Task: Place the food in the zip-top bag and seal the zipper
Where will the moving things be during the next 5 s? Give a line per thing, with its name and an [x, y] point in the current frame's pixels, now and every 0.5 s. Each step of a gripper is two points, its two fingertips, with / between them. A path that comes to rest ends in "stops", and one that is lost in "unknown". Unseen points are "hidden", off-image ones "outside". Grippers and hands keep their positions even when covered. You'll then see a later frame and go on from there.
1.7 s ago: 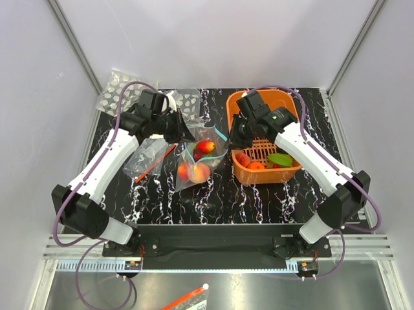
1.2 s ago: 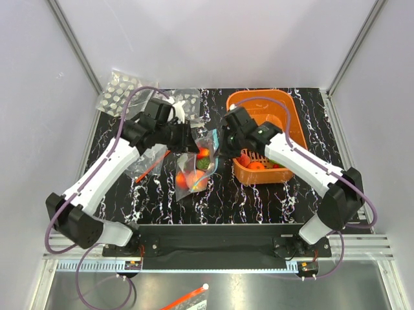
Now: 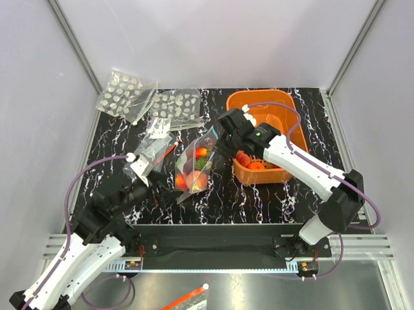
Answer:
robot's left gripper: [169, 176]/[183, 190] [178, 179]/[191, 192] [180, 177]/[189, 184] [184, 175]/[185, 176] [185, 175]/[185, 175] [184, 170]/[184, 170] [182, 168]/[182, 168] stops
robot's right gripper: [215, 150]/[215, 150] [212, 143]/[212, 143] [211, 142]/[211, 142] [211, 142]/[211, 142] [212, 143]/[212, 143] [217, 145]/[227, 149] [210, 141]/[225, 144] [176, 162]/[189, 167] [177, 161]/[187, 165] [177, 163]/[181, 165] [177, 160]/[183, 163]

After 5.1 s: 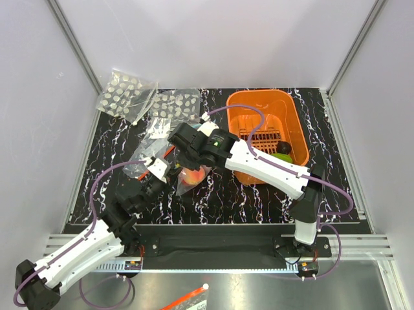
clear blue-zipper bag of toy fruit: [196, 159] [195, 159] [196, 159] [196, 159] [196, 163] [195, 170] [197, 173] [199, 168] [202, 164] [207, 157] [207, 157]
robot's left gripper: [182, 167]/[182, 167] [182, 166]/[182, 166] [183, 166]/[183, 166] [183, 166]/[183, 166] [182, 167]/[182, 167] [180, 169]/[180, 169] [172, 169]/[172, 169] [167, 169]/[167, 169] [174, 163]/[174, 163] [181, 152]/[199, 167] [142, 148]/[164, 161]
robot's right gripper: [179, 161]/[182, 162] [178, 160]/[184, 163] [179, 161]/[184, 164] [181, 163]/[182, 163] [187, 158]/[187, 158] [201, 150]/[201, 150] [216, 139]/[217, 139] [228, 137]/[229, 138] [232, 127]/[233, 127] [230, 96]/[244, 106] [267, 121]/[290, 127]

